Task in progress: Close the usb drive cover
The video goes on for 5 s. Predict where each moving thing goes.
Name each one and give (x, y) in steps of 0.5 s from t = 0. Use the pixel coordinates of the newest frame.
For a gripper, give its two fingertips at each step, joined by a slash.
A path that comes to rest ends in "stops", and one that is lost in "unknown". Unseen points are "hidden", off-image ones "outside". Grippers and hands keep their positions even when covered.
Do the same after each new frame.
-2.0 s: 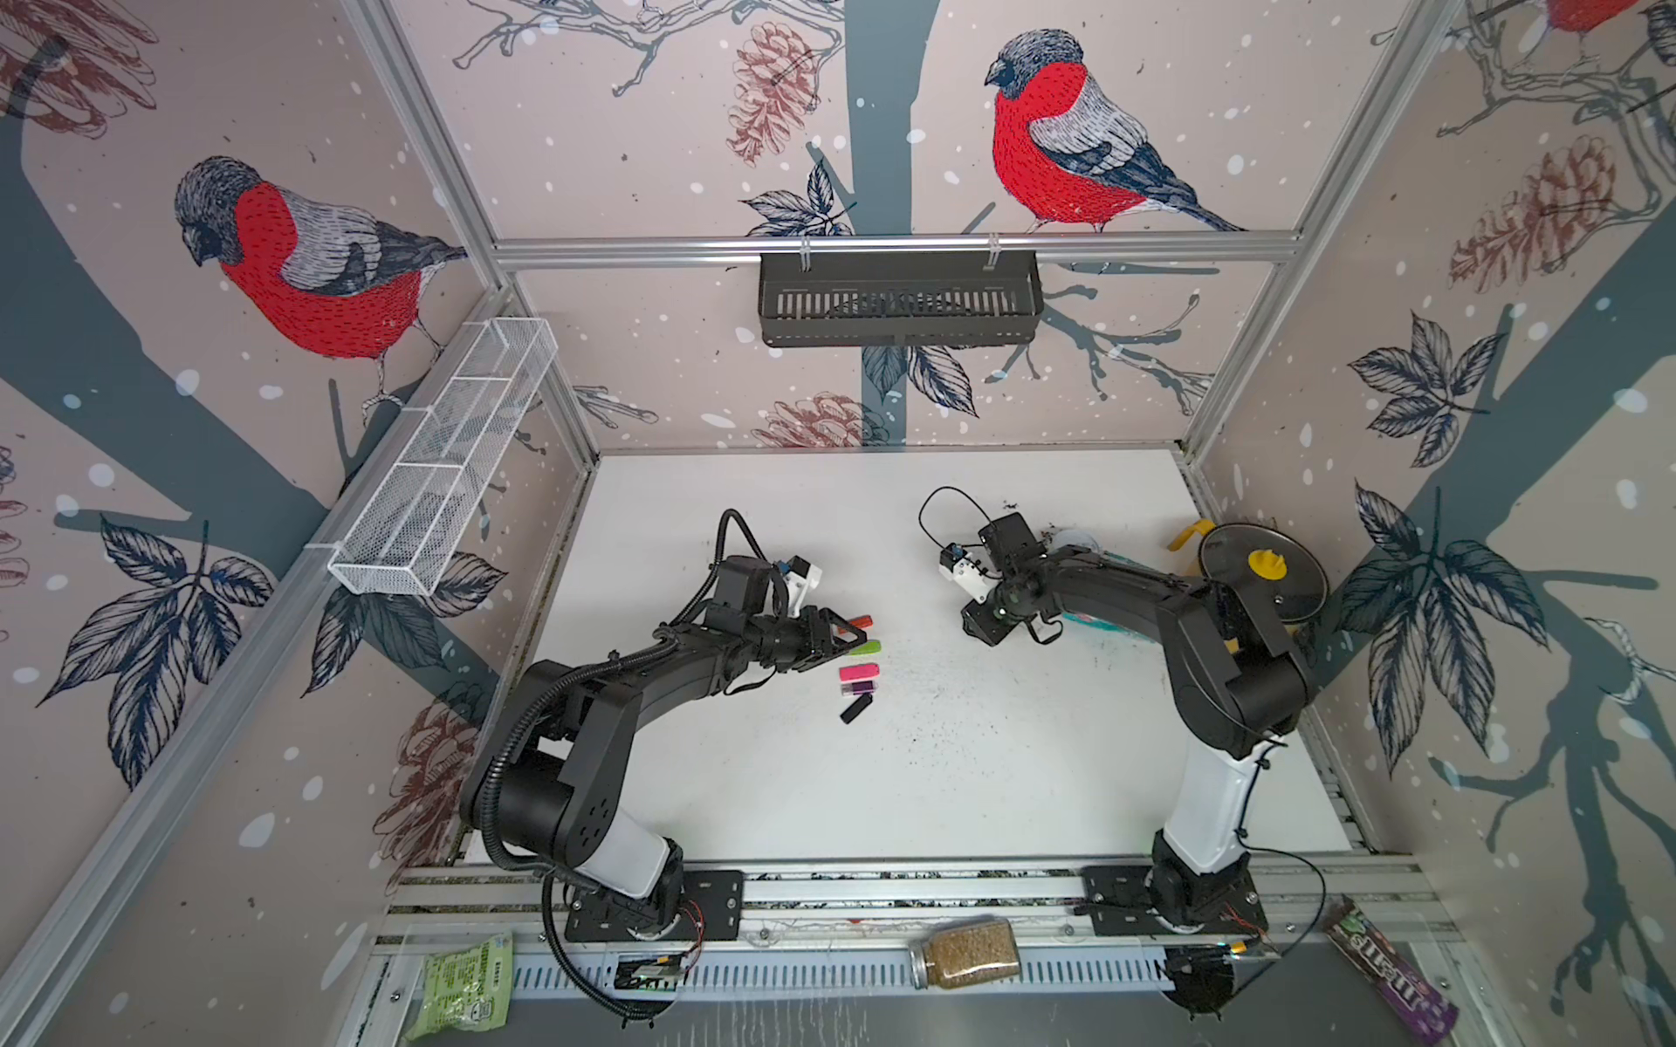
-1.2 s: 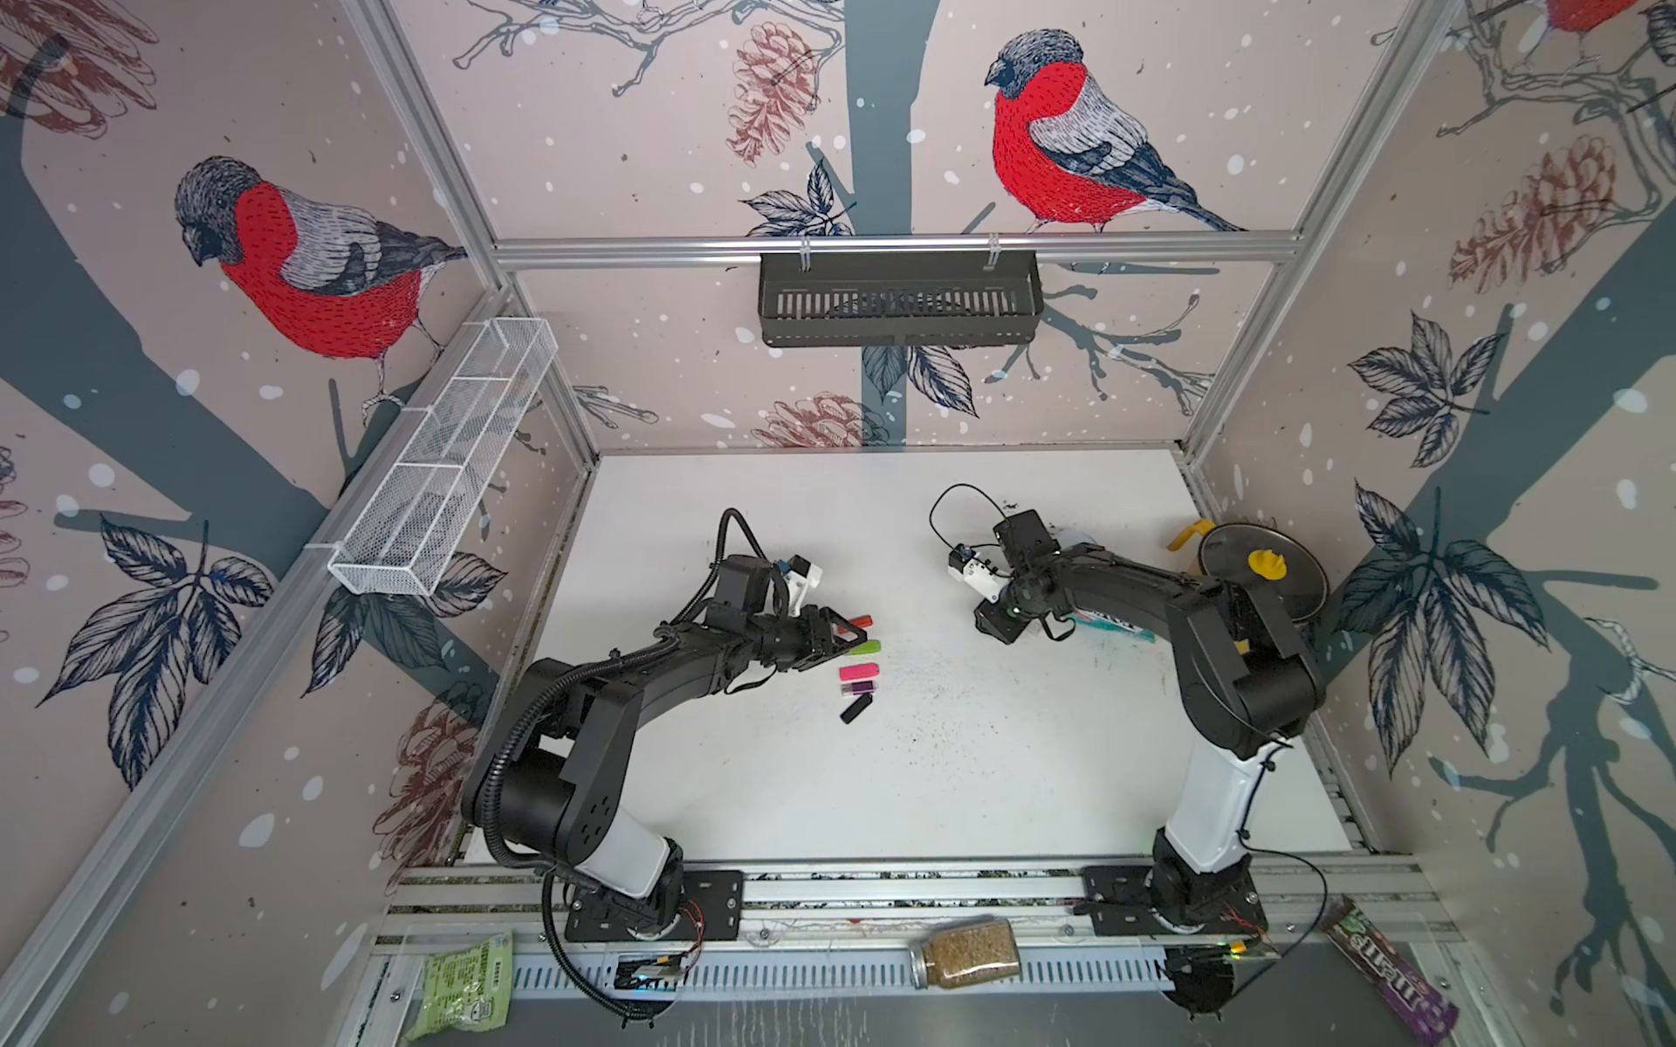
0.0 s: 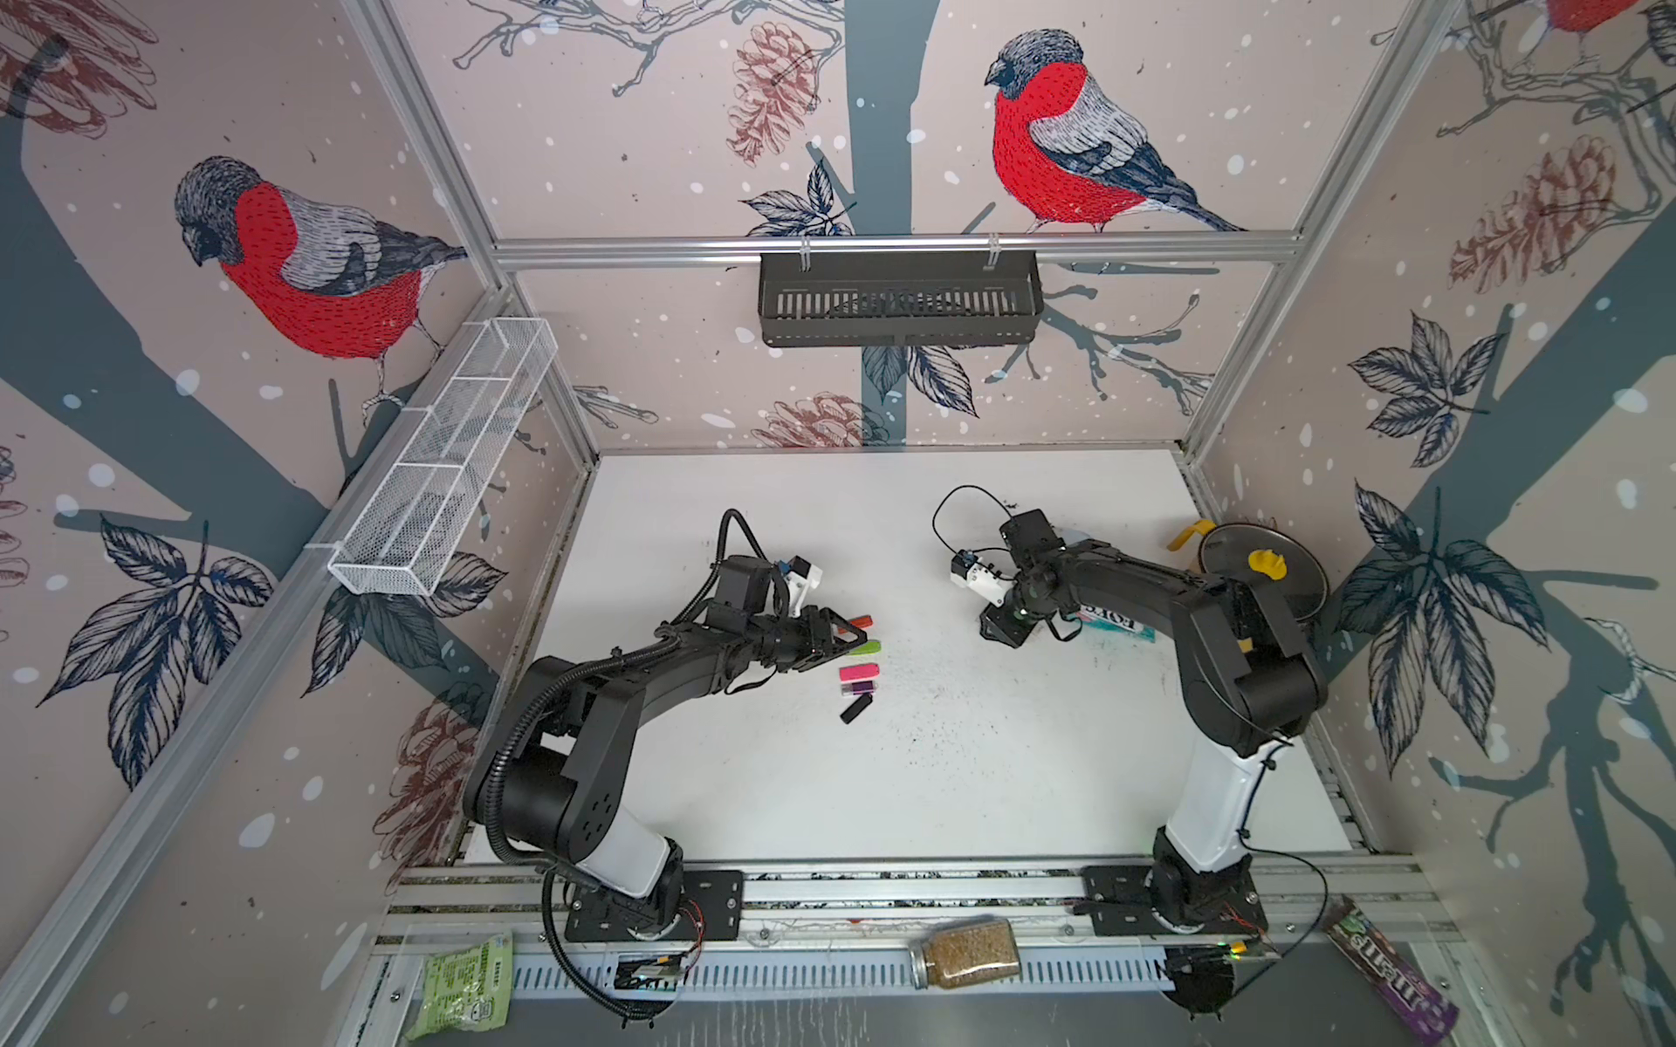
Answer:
robot's left gripper: (850, 646)/(865, 638) (850, 646)/(865, 638) (850, 646)/(865, 638) (850, 646)/(865, 638) (850, 647)/(865, 639) (852, 641)/(867, 632) (879, 637)/(890, 629) (889, 640)/(897, 633) stops
robot's right gripper: (986, 636)/(996, 623) (985, 631)/(995, 619) (980, 630)/(989, 617) (981, 630)/(989, 619) (983, 628)/(987, 622) (961, 632)/(964, 624) (914, 641)/(916, 632) (901, 648)/(902, 638) (899, 647)/(901, 637) (897, 645)/(899, 636) (944, 634)/(952, 611)

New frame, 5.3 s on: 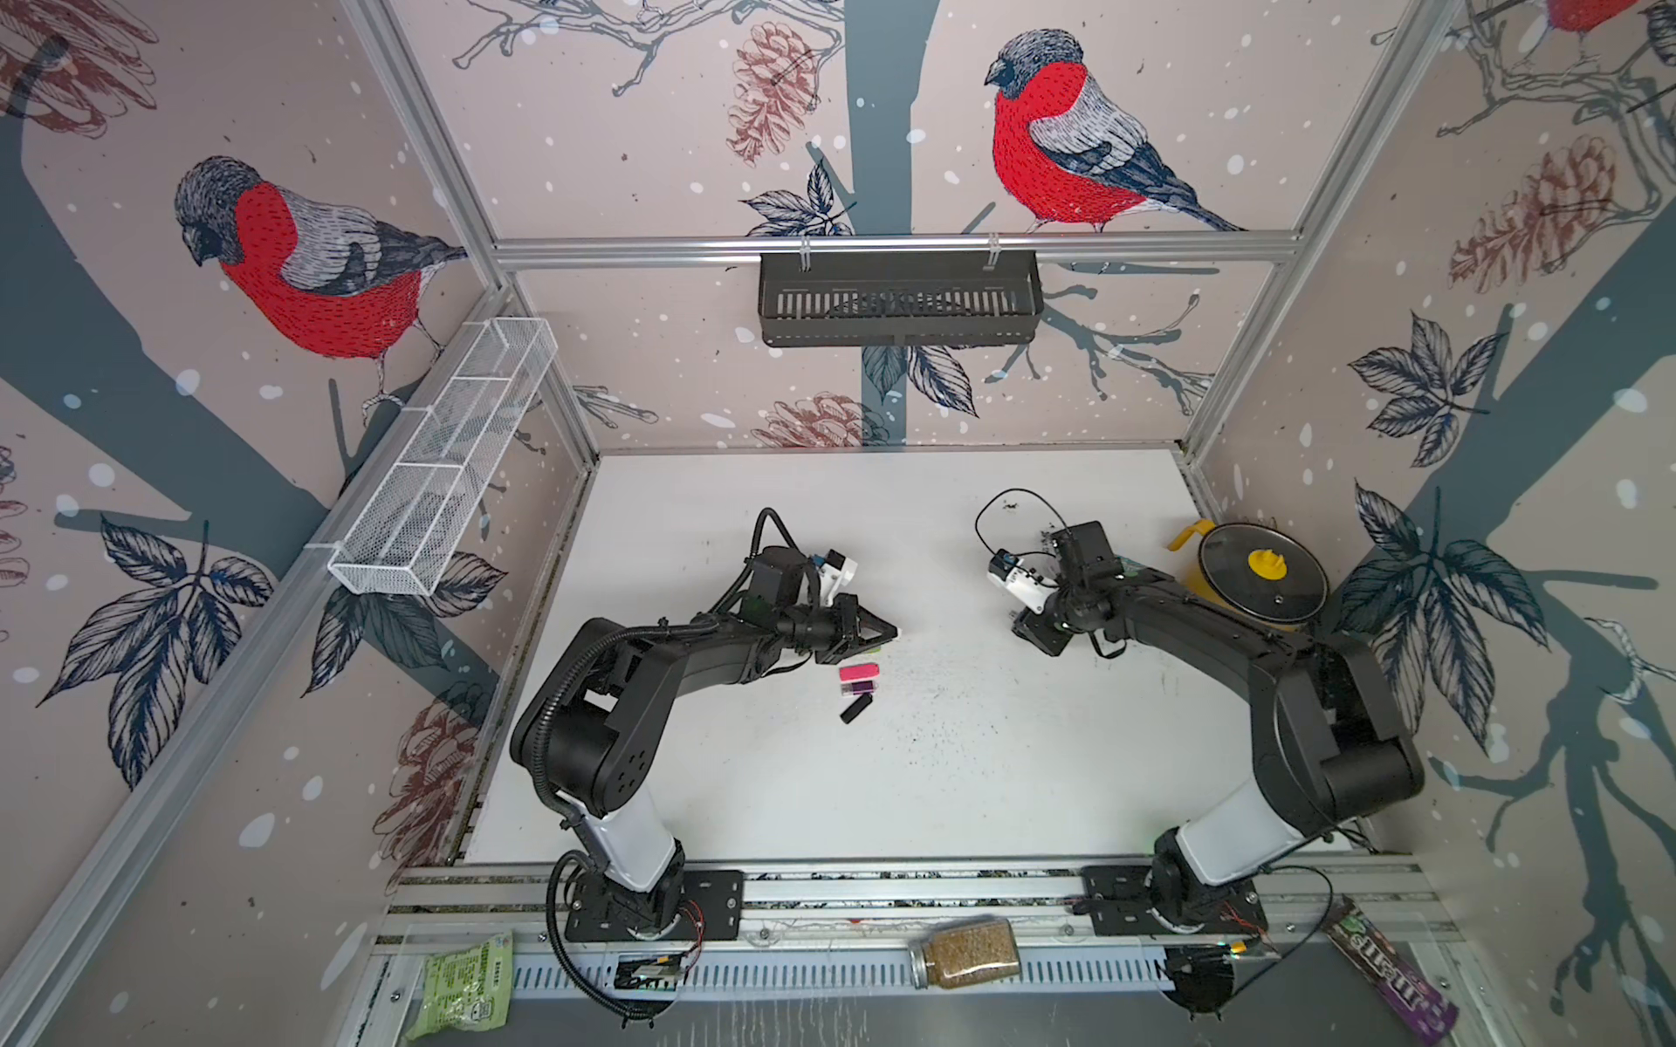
white usb drive: hidden hidden hidden (961, 633) (931, 638) (907, 643) stops
robot's right gripper: (1016, 631)/(1030, 612) (1031, 629)/(1048, 613) (1019, 629)/(1028, 619) (1002, 634)/(1007, 626) (932, 640)/(935, 631) (913, 646)/(915, 637) (906, 649)/(909, 640) stops

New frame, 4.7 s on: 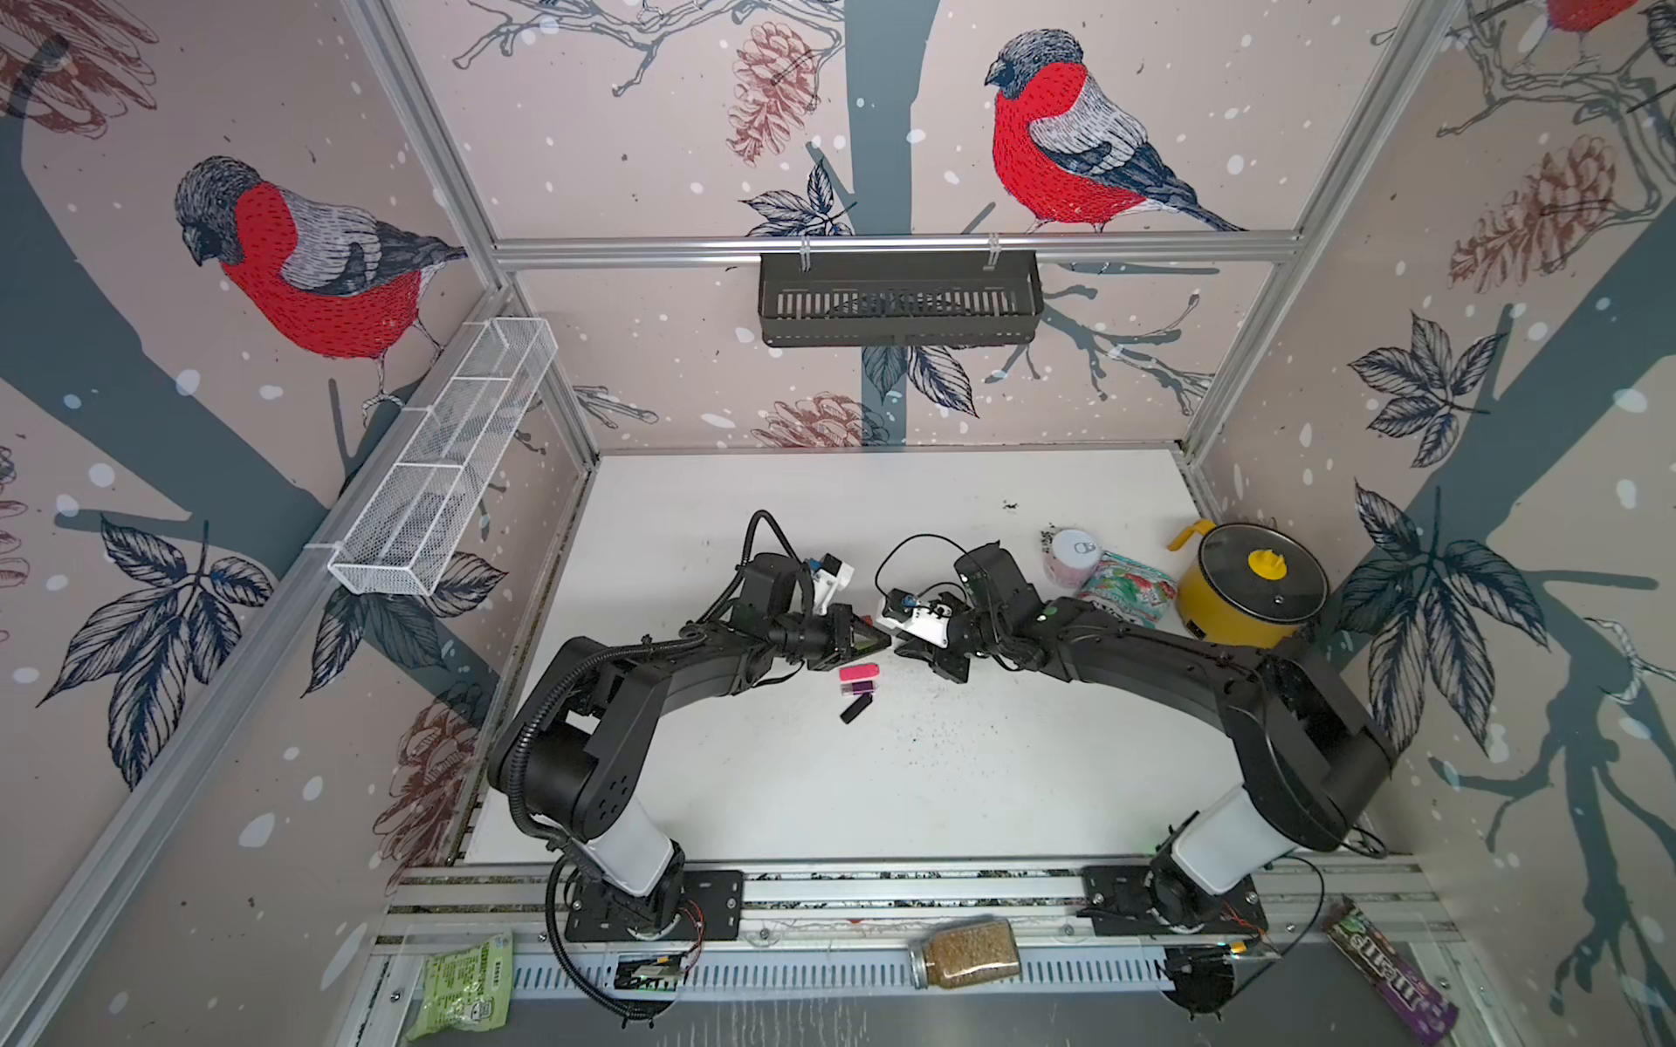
white usb drive: (896, 644) (896, 651) (894, 666) (907, 676) (941, 671) (961, 667) stops
robot's left gripper: (890, 644)/(892, 643) (892, 649)/(893, 648) (859, 637)/(870, 631) (840, 644)/(853, 637) (843, 635)/(856, 628) stops
robot's right gripper: (895, 649)/(896, 640) (897, 658)/(899, 649) (905, 670)/(906, 661) (907, 677)/(908, 667) (955, 681)/(958, 663) (943, 615)/(954, 589) (927, 597)/(938, 575) (917, 600)/(924, 577) (921, 634)/(927, 613) (931, 625)/(938, 604) (911, 620)/(916, 598)

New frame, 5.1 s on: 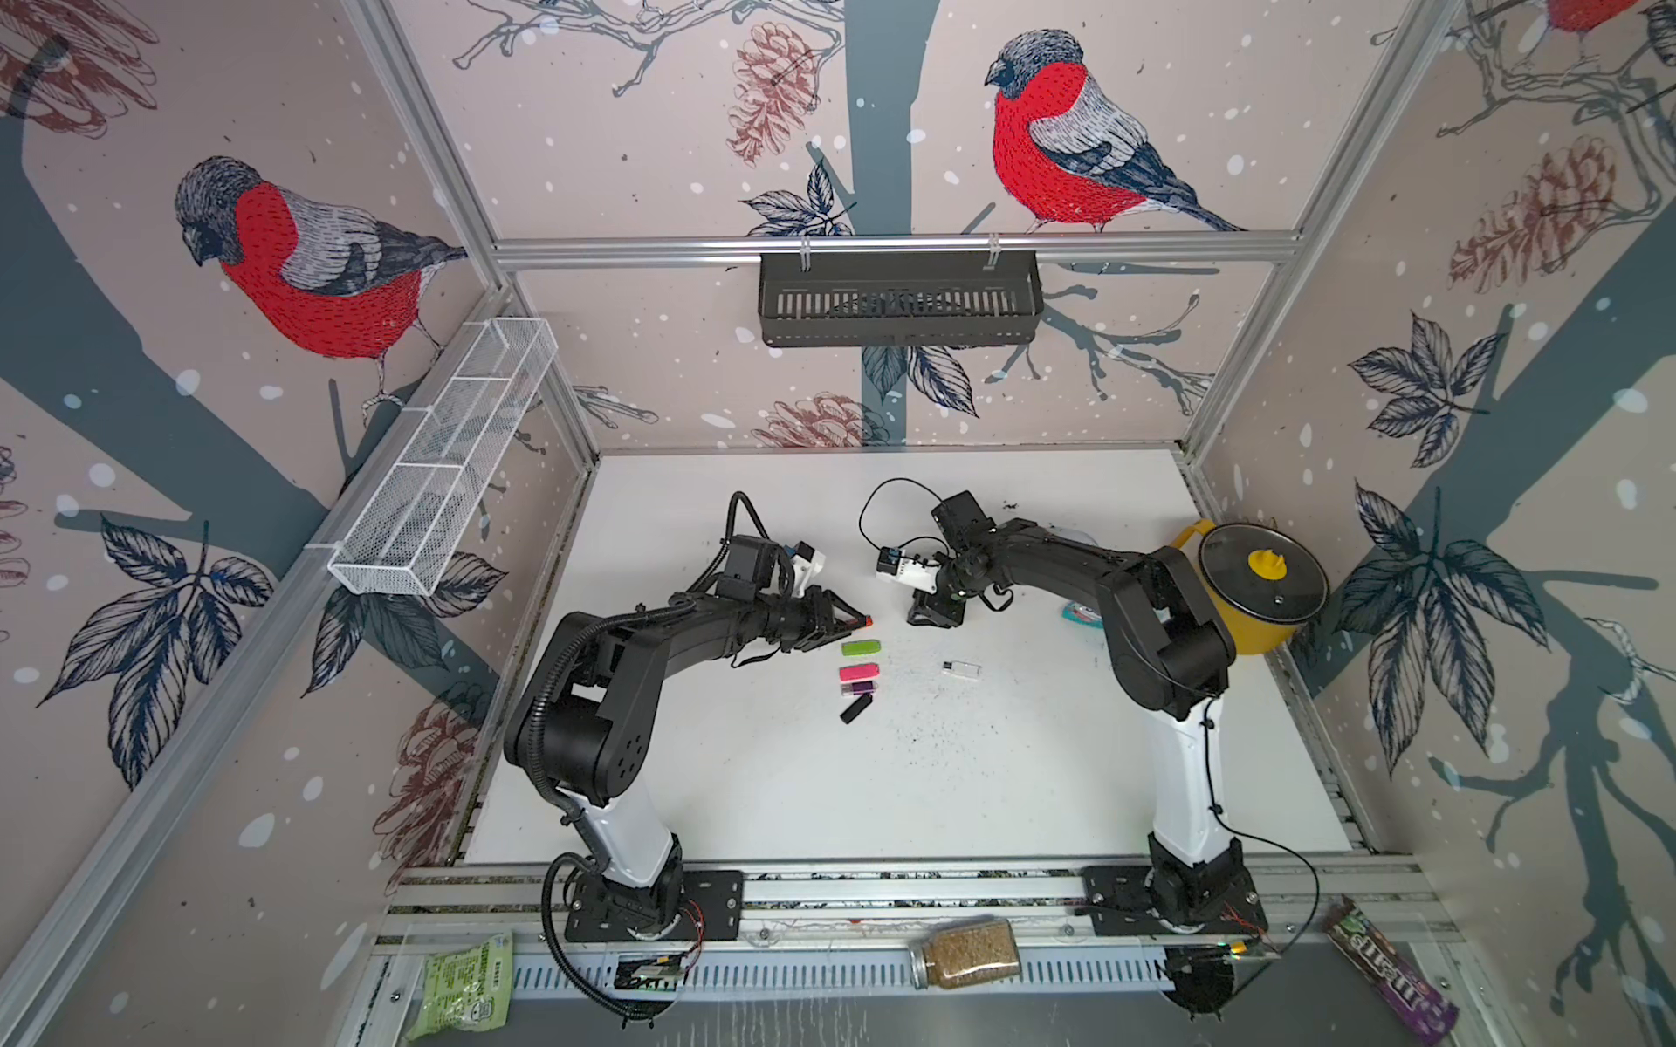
white usb drive: (961, 667) (961, 667) (961, 667) (961, 667) hidden hidden hidden hidden hidden hidden (893, 654)
robot's left gripper: (852, 629)/(865, 621) (853, 629)/(865, 622) (857, 630)/(869, 623) (854, 626)/(866, 620) (840, 620)/(853, 614) (840, 626)/(852, 619) (840, 625)/(853, 618) (841, 626)/(853, 619) (841, 627)/(854, 620) (868, 646)/(878, 640) (878, 652)/(887, 646)
robot's right gripper: (912, 624)/(917, 602) (916, 657)/(923, 636) (907, 679)/(919, 661) (930, 653)/(940, 630) (915, 690)/(929, 669) (909, 679)/(925, 662) (908, 671)/(919, 659) (911, 675)/(923, 662) (911, 672)/(918, 663) (903, 660)/(908, 648) (892, 659)/(896, 647)

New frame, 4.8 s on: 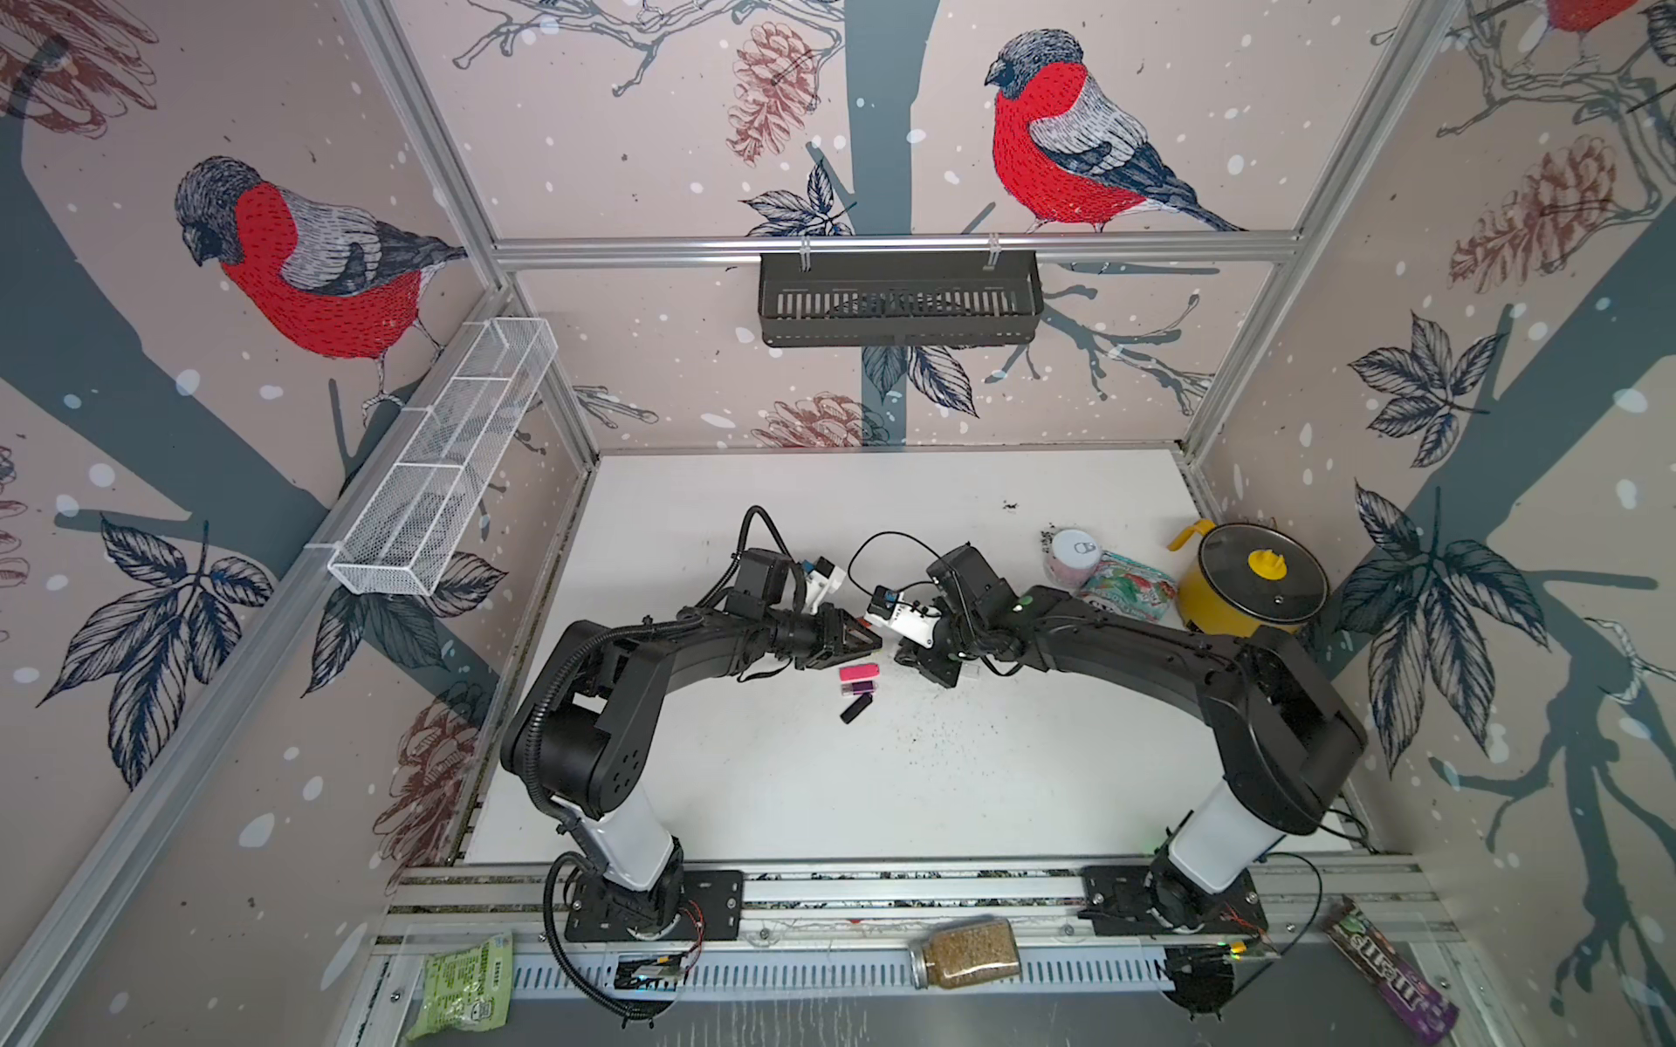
robot's right gripper: (897, 659)/(901, 647) (890, 659)/(894, 647) (923, 673)/(930, 650) (912, 688)/(930, 669) (909, 690)/(934, 679) (919, 700)/(941, 693) (921, 695)/(941, 689) (923, 692)/(935, 688) (922, 695)/(936, 691) (923, 697)/(931, 693) (895, 677)/(901, 669)

